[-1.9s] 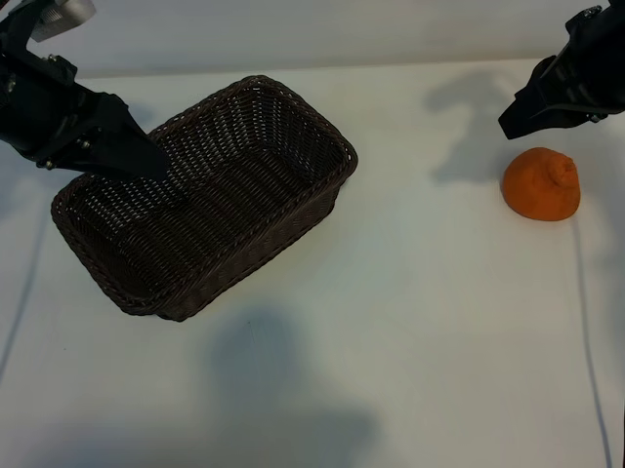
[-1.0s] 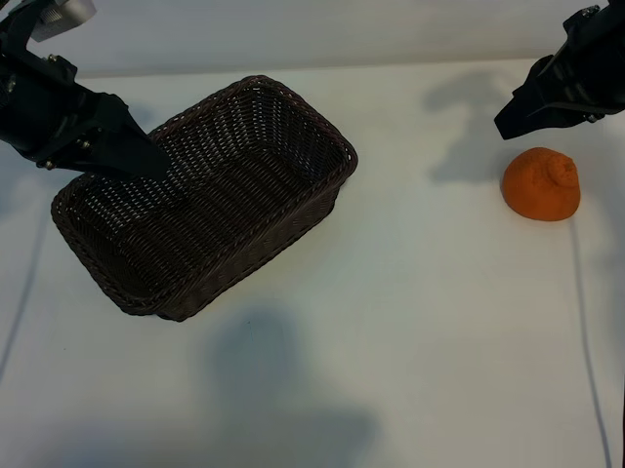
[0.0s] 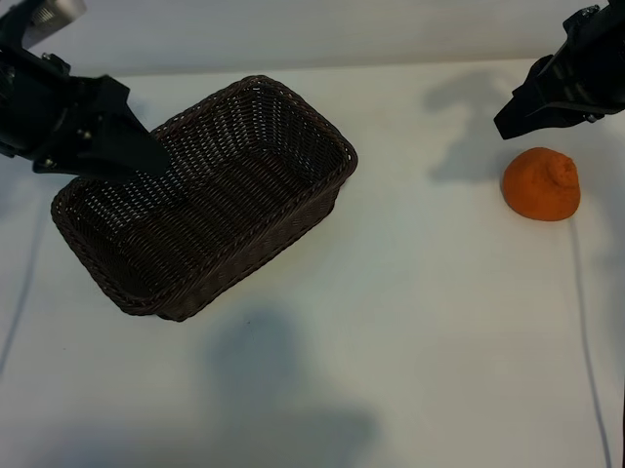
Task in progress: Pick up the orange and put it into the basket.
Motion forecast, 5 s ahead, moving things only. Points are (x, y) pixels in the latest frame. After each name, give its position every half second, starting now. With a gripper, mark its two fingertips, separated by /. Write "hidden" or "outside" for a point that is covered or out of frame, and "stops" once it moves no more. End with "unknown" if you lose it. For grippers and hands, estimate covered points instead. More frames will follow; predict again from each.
dark brown wicker basket: (204, 198) (204, 198) (204, 198) (204, 198) (204, 198) (204, 198) (205, 198) (207, 200) (213, 203) (219, 195) (207, 120)
robot's left gripper: (128, 174)/(163, 166) outside outside outside outside/(25, 224) (39, 245)/(69, 223) (60, 253)/(86, 233) (84, 267)/(108, 247) (93, 262)/(103, 254) (96, 238)/(106, 231) (76, 163)/(87, 155)

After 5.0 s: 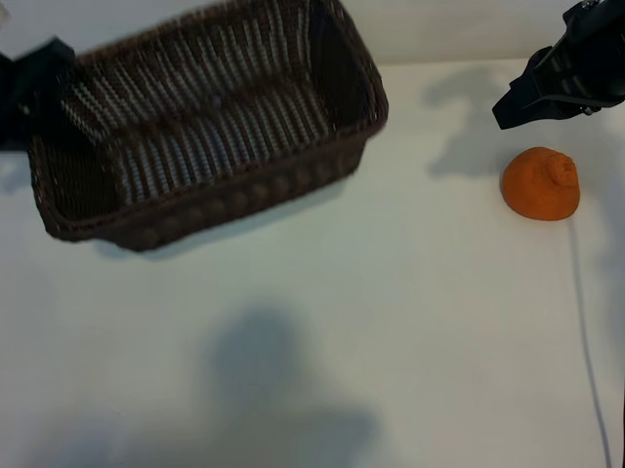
dark brown wicker basket: (206, 114) (206, 112) (254, 145) (314, 161) (338, 162) (348, 178) (352, 186) (354, 189) (358, 192) stops
robot's left gripper: (73, 154)/(84, 147) (62, 139)/(74, 132) (122, 167)/(134, 162) (186, 171)/(197, 167) (221, 152)/(232, 148) (231, 171)/(242, 168) (234, 175)/(246, 173) (239, 181)/(250, 178) (243, 183)/(254, 180) (242, 183)/(261, 179) (240, 188)/(267, 181)

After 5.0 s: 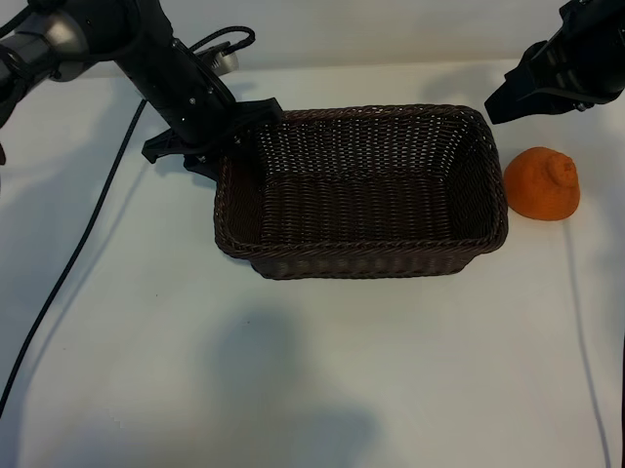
robot's left gripper: (240, 188)/(267, 181) (218, 172)/(246, 164) (199, 122)/(228, 114) (183, 95)/(214, 88) (190, 162)/(218, 159) (179, 149)/(205, 143) (153, 147)/(179, 141) (137, 144)/(164, 137) stops
robot's right gripper: (491, 113)/(507, 109) (491, 113)/(507, 109) (491, 113)/(507, 109) (491, 113)/(507, 109) (491, 111)/(507, 106) (491, 111)/(507, 107) (491, 110)/(507, 106) (491, 110)/(507, 106) (491, 108)/(507, 104) (507, 122)/(544, 111) (541, 117)/(584, 102)

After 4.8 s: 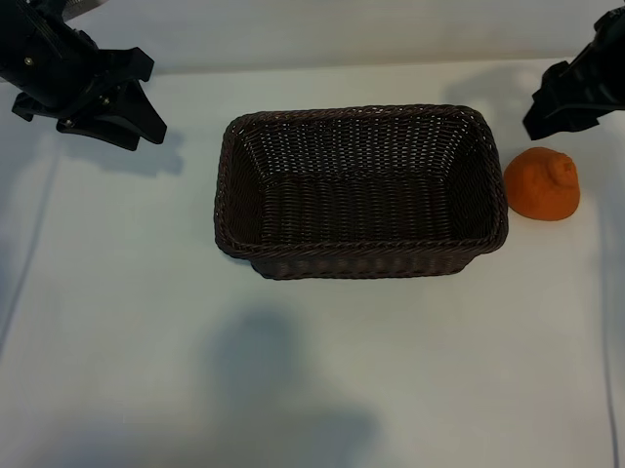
orange: (541, 184) (541, 184) (541, 184) (541, 184) (541, 184) (544, 185) (570, 144) (586, 114) (535, 116) (435, 125) (352, 119)
robot's right gripper: (533, 130)/(580, 114) (539, 111)/(581, 99) (526, 154)/(565, 143) (547, 162)/(586, 149) (543, 176)/(581, 167) (555, 187)/(562, 186) (577, 148)/(584, 146) (612, 105)/(621, 103) (550, 108)/(558, 107) (432, 94)/(440, 92) (353, 107)/(360, 105)

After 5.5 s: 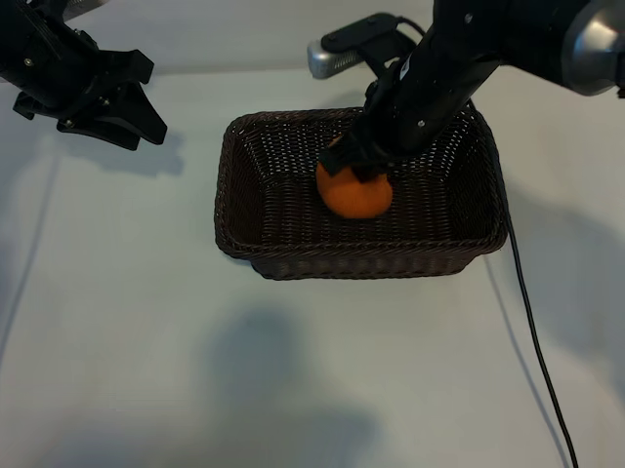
orange: (355, 179) (356, 187) (361, 201) (364, 208) stops
robot's right gripper: (357, 176)/(363, 173) (359, 186)/(365, 183) (351, 192)/(375, 180) (349, 173)/(382, 157) (360, 153)/(394, 135) (455, 116)/(491, 101) (563, 76)/(597, 64) (575, 117)/(605, 104) (569, 122)/(599, 110) stops

